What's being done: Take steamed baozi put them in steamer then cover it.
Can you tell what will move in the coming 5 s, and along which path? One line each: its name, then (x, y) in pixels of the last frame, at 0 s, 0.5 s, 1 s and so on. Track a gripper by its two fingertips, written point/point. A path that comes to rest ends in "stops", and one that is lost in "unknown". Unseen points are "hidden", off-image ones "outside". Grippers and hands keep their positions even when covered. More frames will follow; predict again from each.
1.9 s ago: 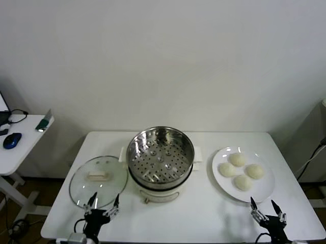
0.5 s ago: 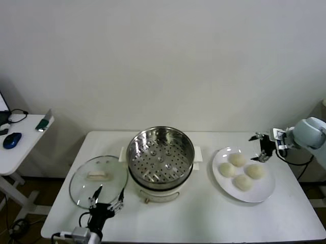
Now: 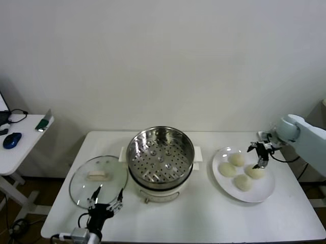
white baozi: (237, 160) (237, 160) (237, 160) (236, 159) (234, 145) (202, 130) (177, 135) (165, 141) (160, 143) stops
robot's left gripper: (101, 184)/(122, 186) (102, 184)/(124, 185) (102, 183)/(124, 185) (102, 183)/(124, 184) (103, 182)/(124, 184) (102, 180)/(124, 182) (100, 178)/(122, 179) (101, 177)/(122, 178) stops
robot's right gripper: (248, 154)/(253, 171) (242, 153)/(246, 169) (240, 153)/(244, 169) (239, 154)/(242, 167) (232, 137)/(238, 150) (189, 123)/(203, 134) (166, 137)/(183, 142) (158, 143)/(173, 145) (154, 142)/(172, 145) (169, 131)/(187, 141) (225, 137)/(234, 155)

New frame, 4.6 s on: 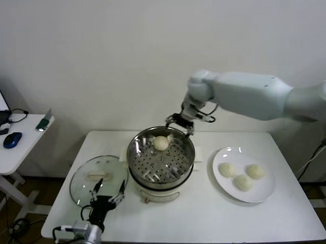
white baozi: (227, 169) (227, 169) (227, 169) (227, 169) (226, 168) (227, 158) (208, 132) (167, 134) (149, 148) (143, 155) (143, 156)
robot's right gripper: (181, 127)/(197, 139) (230, 144)/(238, 162) (237, 161)/(241, 179) (232, 163)/(234, 180) (230, 164)/(231, 179) (230, 157)/(232, 171) (206, 122)/(208, 137) (165, 131)/(166, 146) (151, 145)/(153, 160) (146, 149)/(148, 165) (162, 141)/(166, 160)

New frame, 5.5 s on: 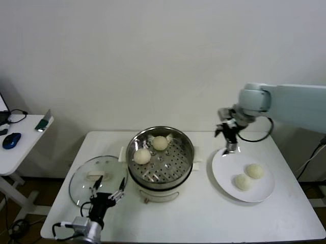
white baozi: (243, 182) (243, 182) (243, 182) (243, 182) (243, 180) (236, 164) (193, 135) (167, 162) (161, 173) stops
robot's right gripper: (225, 142)/(232, 161) (246, 165)/(253, 184) (247, 175)/(252, 193) (244, 175)/(249, 193) (244, 176)/(248, 190) (233, 157)/(240, 170) (186, 135)/(199, 144) (160, 162)/(176, 164) (156, 173)/(171, 173) (154, 174)/(174, 174) (188, 137)/(206, 148)

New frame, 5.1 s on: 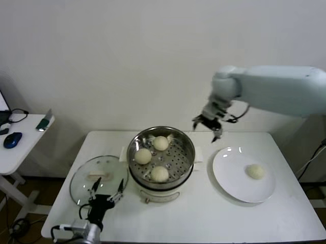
white baozi: (255, 171) (255, 171) (255, 171) (254, 170) (252, 165) (250, 161) (215, 152) (181, 143) (177, 151) (177, 157) (177, 157)
robot's right gripper: (202, 132)/(219, 145) (249, 146)/(259, 164) (261, 160)/(268, 177) (258, 163)/(263, 180) (257, 165)/(261, 180) (251, 156)/(255, 170) (215, 120)/(219, 135) (181, 133)/(185, 149) (179, 149)/(185, 164) (178, 149)/(184, 165) (177, 135)/(182, 154)

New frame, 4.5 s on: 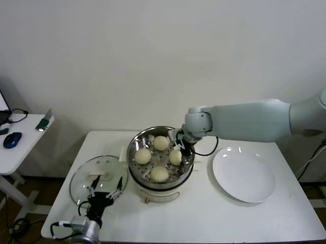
glass lid with white handle: (98, 182) (98, 182) (98, 182) (98, 182) (98, 182) (98, 182) (98, 182) (98, 182) (99, 182) (98, 180) (89, 166)
robot's left gripper: (100, 173)/(121, 174) (98, 172)/(119, 173) (96, 170)/(118, 172) (91, 165)/(113, 168) (74, 157)/(94, 166) (87, 165)/(96, 176) (90, 167)/(96, 178) (90, 160)/(96, 172) (94, 162)/(98, 169) (95, 166)/(96, 167) (83, 152)/(84, 153)
robot's right gripper: (178, 149)/(184, 165) (177, 135)/(182, 154) (188, 108)/(181, 126) (218, 102)/(202, 114) (244, 152)/(226, 157) (253, 178)/(233, 180) (253, 187)/(233, 188) (255, 189)/(234, 189) (253, 191)/(232, 191) (252, 191)/(231, 191) (255, 192)/(233, 191)

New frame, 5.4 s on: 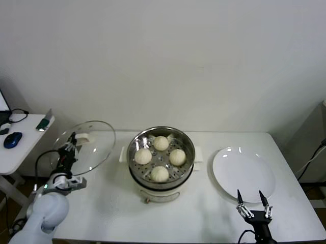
glass lid with white handle: (83, 148) (113, 147) (146, 148) (164, 152) (166, 155) (164, 155) (161, 155) stops
robot's left gripper: (75, 132)/(75, 133) (97, 122)/(98, 123) (136, 128)/(137, 129) (157, 131)/(157, 132) (162, 133)/(162, 135) (158, 134)/(158, 135) (159, 134)/(159, 137) (159, 131)/(161, 142) (148, 126)/(160, 142) (99, 142)/(122, 150) (88, 168)/(109, 169)
robot's right gripper: (257, 192)/(236, 191) (257, 189)/(235, 189) (258, 188)/(236, 187) (260, 188)/(239, 187) (260, 189)/(239, 188) (261, 190)/(239, 188) (261, 190)/(239, 189) (259, 190)/(238, 189) (261, 188)/(239, 186) (261, 183)/(239, 182) (260, 184)/(238, 183)

